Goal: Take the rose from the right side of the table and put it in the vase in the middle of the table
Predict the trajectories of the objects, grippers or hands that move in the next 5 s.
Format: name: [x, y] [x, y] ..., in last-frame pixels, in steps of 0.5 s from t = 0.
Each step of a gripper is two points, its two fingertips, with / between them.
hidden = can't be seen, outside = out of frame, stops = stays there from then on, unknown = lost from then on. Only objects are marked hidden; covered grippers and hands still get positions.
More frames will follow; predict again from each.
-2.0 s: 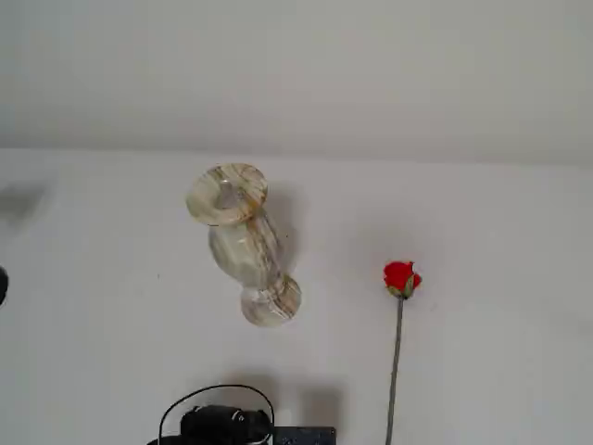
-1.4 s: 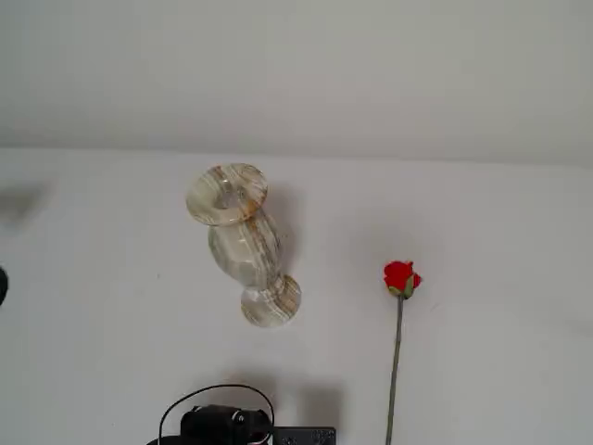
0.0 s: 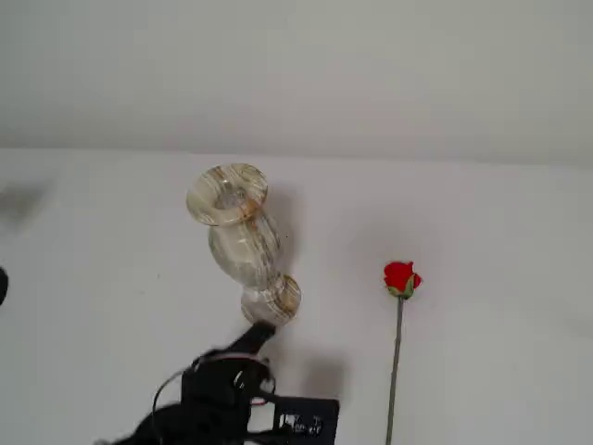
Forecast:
red rose with stem: [398, 345] [398, 345] [398, 345] [398, 345] [395, 345] [395, 340] [404, 270] [333, 166] [207, 69] [172, 60] [160, 73]
black robot gripper: [271, 327]/[262, 324] [355, 296]/[348, 291] [402, 289]/[385, 286] [420, 293]/[388, 296] [411, 296]/[389, 299] [396, 294]/[385, 294] [402, 219]/[390, 218] [317, 114]/[304, 114] [166, 21]/[153, 22] [137, 14]/[123, 18] [139, 30]/[124, 35]

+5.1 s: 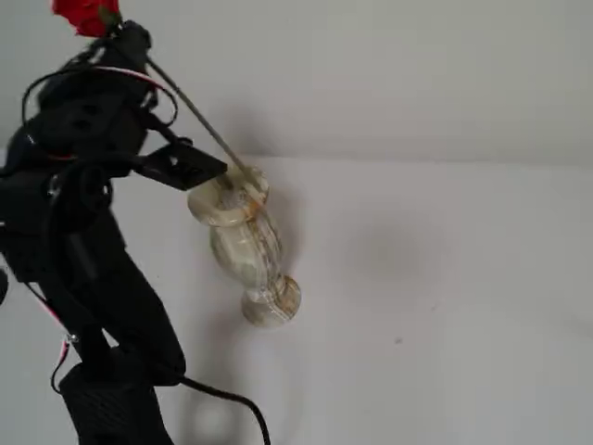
red rose with stem: [158, 76] [156, 76] [123, 75] [125, 89] [156, 109] [244, 153] [251, 190] stops
black robot gripper: [139, 33]/[124, 39] [137, 33]/[122, 39] [99, 29]/[84, 34] [103, 41]/[87, 47] [140, 60]/[120, 63] [244, 48]/[159, 76] [163, 31]/[93, 98] outside [191, 386]/[180, 378] [228, 414]/[219, 411] [237, 417]/[229, 414]

